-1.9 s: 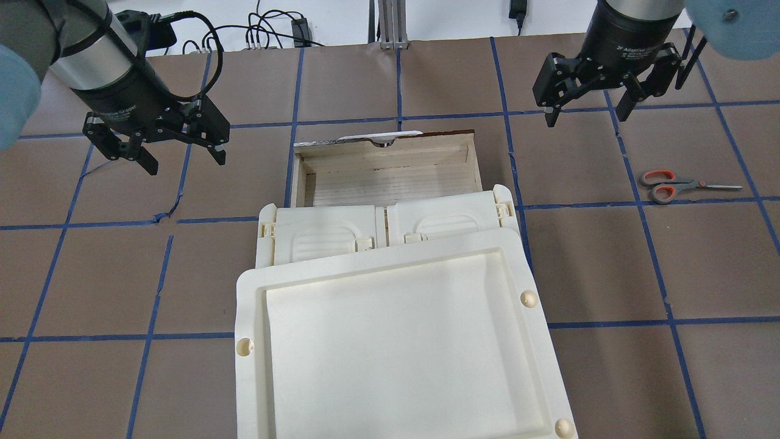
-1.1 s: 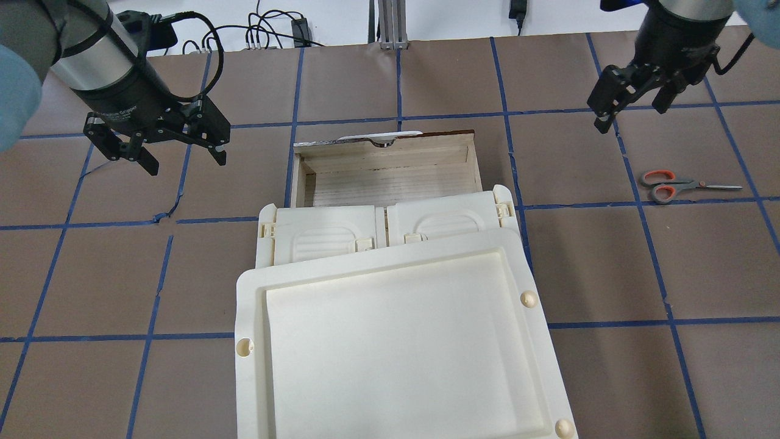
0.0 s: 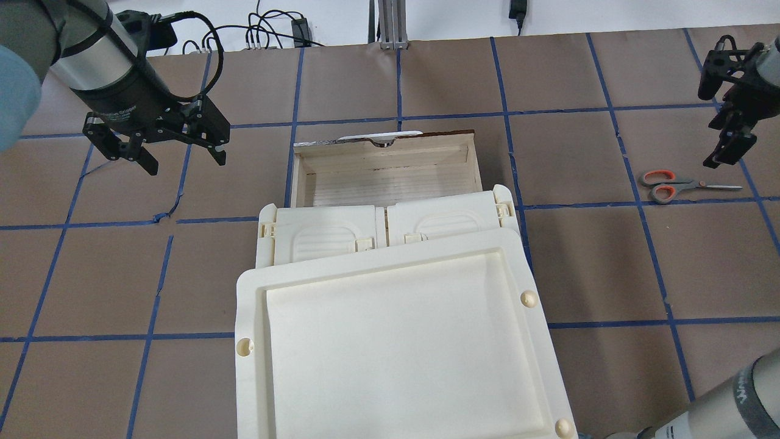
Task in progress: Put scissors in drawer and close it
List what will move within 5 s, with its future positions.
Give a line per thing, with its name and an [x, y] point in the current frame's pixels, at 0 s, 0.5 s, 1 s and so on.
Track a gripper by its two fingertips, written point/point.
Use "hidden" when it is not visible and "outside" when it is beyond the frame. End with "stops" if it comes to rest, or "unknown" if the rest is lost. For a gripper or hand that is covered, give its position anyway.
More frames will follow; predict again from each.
orange and grey scissors: [682, 185] [682, 185] [682, 185] [682, 185] [682, 186] [686, 167] [646, 121] [516, 112] [410, 131] [380, 158] [376, 167]
robot's right gripper: [711, 162]/[717, 126] [715, 190]/[709, 151] [702, 198]/[695, 161] [697, 201]/[690, 166] [697, 198]/[692, 172] [699, 176]/[697, 164] [660, 128]/[660, 115] [531, 116]/[531, 101] [423, 139]/[422, 124] [392, 164]/[391, 150] [389, 172]/[388, 159]

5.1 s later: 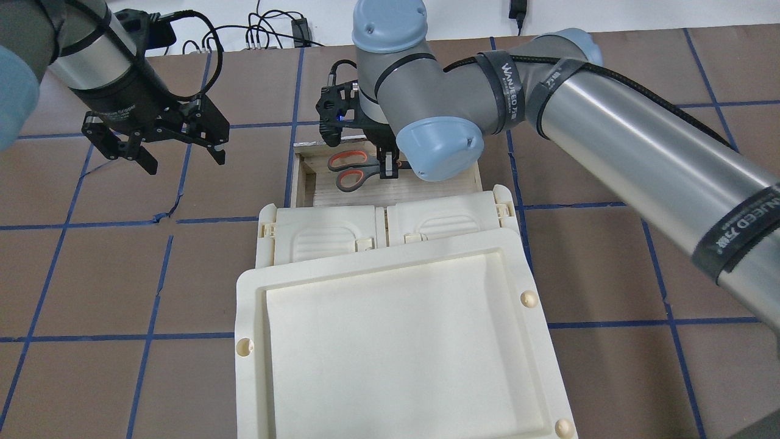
orange and grey scissors: [375, 168] [372, 180] [372, 184] stops
robot's right gripper: [388, 174]/[387, 160] [385, 184]/[385, 171] [384, 190]/[384, 176] [383, 194]/[383, 175] [402, 165]/[407, 121] [469, 137]/[498, 94] [517, 114]/[574, 92] [532, 100]/[599, 91] [537, 112]/[603, 105] [537, 119]/[603, 112] [545, 116]/[613, 109]

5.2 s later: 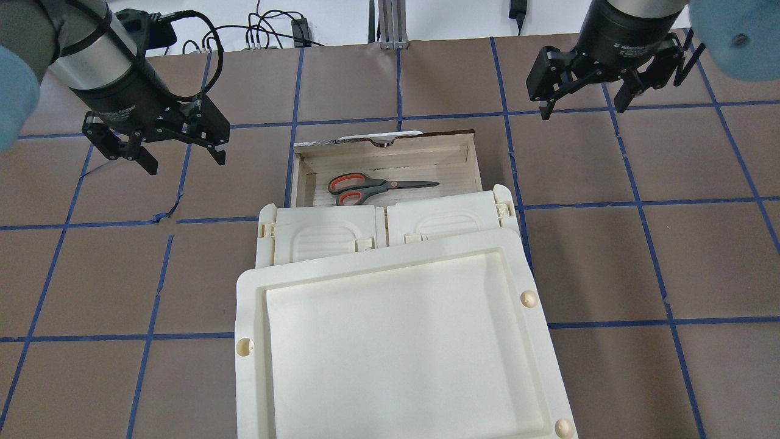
orange and grey scissors: [374, 187] [374, 187] [374, 187] [374, 187] [374, 187] [374, 187] [374, 187] [374, 187] [373, 188] [369, 193] [363, 205]
wooden drawer with white handle: [385, 176] [385, 176] [385, 176] [385, 176] [385, 176] [385, 176] [385, 176] [385, 176] [384, 177] [380, 181] [374, 193]
robot's left gripper: [158, 168]/[220, 158] [158, 168]/[220, 158] [158, 169]/[220, 159] [158, 161]/[220, 151] [184, 126]/[240, 114] [234, 102]/[278, 89] [256, 107]/[295, 94] [269, 135]/[308, 121] [275, 155]/[315, 140] [271, 165]/[313, 149] [271, 188]/[313, 171]

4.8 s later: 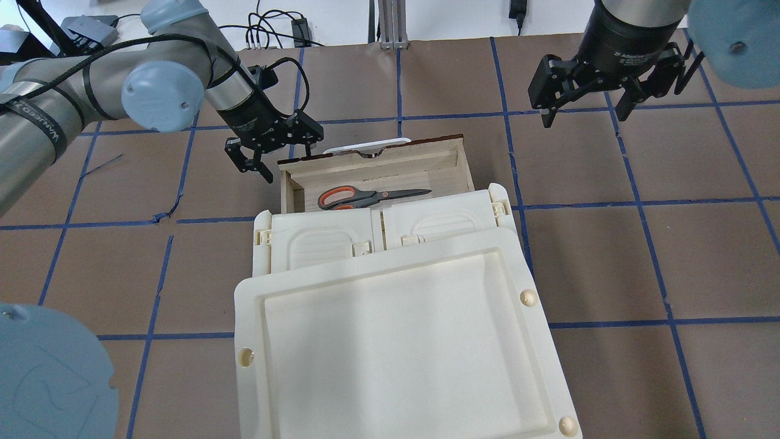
wooden drawer with white handle: [377, 185] [374, 201] [378, 215] [380, 228] [382, 240] [383, 246] hidden hidden hidden hidden hidden
robot's left gripper: [272, 178]/[313, 161] [269, 199]/[312, 182] [267, 214]/[312, 196] [267, 222]/[312, 203] [266, 233]/[312, 213] [265, 241]/[312, 221] [265, 246]/[312, 226] [264, 247]/[312, 227] [251, 223]/[300, 203] [192, 162]/[247, 153] [143, 140]/[205, 133]

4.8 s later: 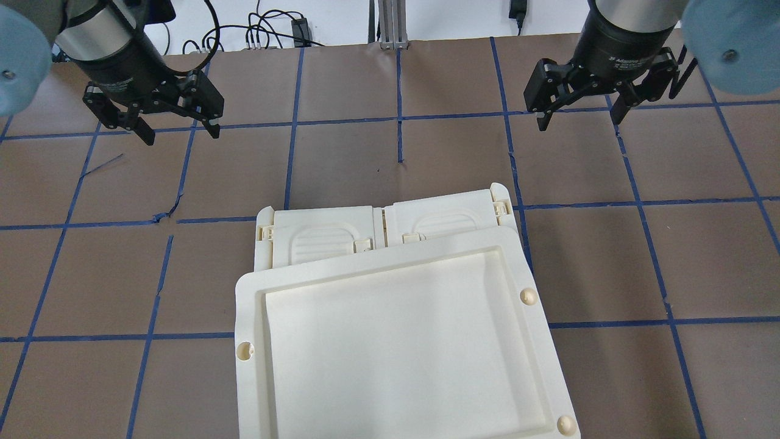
robot's left gripper: [155, 140]/[215, 133] [142, 141]/[204, 134] [143, 143]/[205, 135] [142, 144]/[204, 136] [138, 147]/[200, 139] [136, 153]/[199, 146] [136, 152]/[199, 147] [137, 153]/[200, 145] [139, 155]/[203, 143] [153, 157]/[216, 144] [156, 158]/[219, 145]

